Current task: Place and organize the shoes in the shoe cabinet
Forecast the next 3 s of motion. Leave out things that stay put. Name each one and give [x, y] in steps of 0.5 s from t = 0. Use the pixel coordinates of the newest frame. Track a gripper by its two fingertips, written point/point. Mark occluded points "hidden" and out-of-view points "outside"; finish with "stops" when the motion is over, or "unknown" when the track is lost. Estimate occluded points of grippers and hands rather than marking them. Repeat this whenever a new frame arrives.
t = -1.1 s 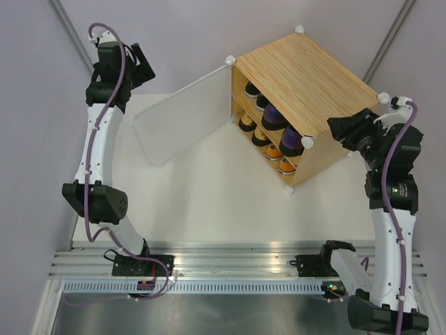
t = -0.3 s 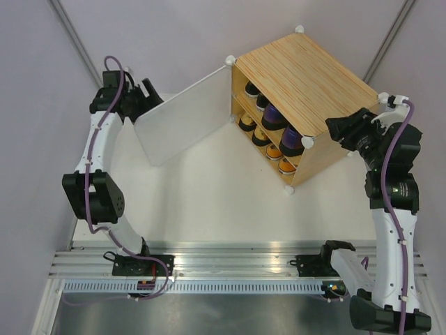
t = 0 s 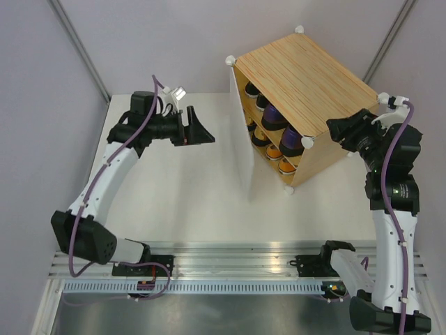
white translucent cabinet door: [241, 134] [263, 128] stops
robot's left gripper: [200, 141]/[213, 139] [187, 134]/[203, 132] [154, 136]/[177, 139] [152, 153]/[175, 156] [145, 154]/[168, 157] stops
robot's right gripper: [330, 120]/[341, 125] [332, 122]/[343, 126] [328, 119]/[349, 127] [286, 108]/[311, 107] [258, 150]/[284, 143] [276, 153]/[303, 151] [280, 153]/[307, 154]

